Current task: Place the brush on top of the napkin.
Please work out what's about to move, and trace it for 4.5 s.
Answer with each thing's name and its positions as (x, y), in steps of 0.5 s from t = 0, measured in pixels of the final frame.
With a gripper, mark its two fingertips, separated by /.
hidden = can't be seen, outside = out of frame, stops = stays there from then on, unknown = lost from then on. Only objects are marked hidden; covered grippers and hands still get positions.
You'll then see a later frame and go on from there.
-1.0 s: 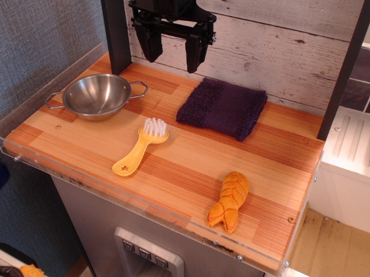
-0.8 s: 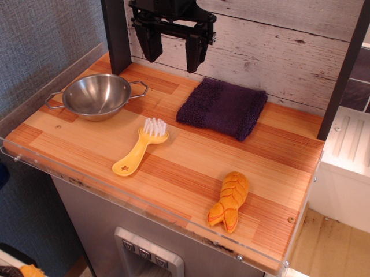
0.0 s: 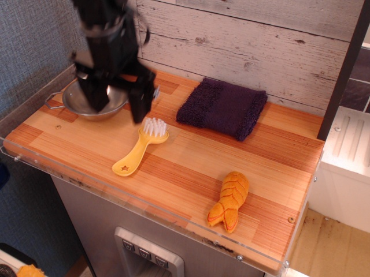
yellow brush with white bristles: (142, 145) (142, 145) (142, 145) (144, 140) (147, 122) (190, 106) (214, 93) (217, 95) stops
black robot gripper: (98, 111)/(138, 123) (103, 135)/(140, 148) (116, 149)/(149, 164) (133, 148)/(151, 156) (135, 129)/(154, 137) (179, 116)/(198, 123) (202, 102)/(221, 107) (202, 103)/(229, 109) (197, 95)/(235, 103) (142, 84)/(182, 95)

